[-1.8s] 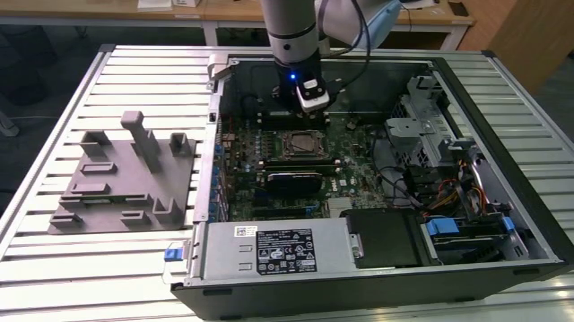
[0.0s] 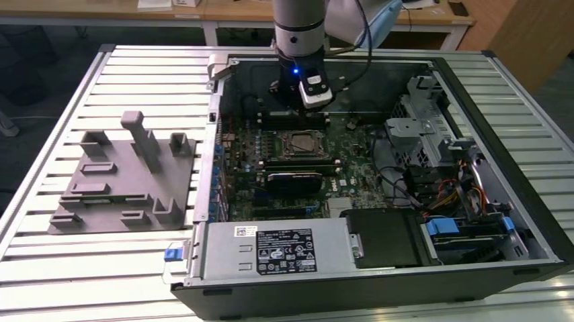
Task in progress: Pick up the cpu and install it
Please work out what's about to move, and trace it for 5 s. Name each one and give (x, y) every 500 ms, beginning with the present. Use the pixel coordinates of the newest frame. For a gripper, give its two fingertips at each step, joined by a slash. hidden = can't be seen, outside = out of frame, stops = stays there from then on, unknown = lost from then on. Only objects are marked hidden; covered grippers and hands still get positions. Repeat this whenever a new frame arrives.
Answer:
gripper: (304, 123)/(304, 123) (304, 126)/(304, 126) (305, 130)/(305, 130) (304, 132)/(304, 132) stops

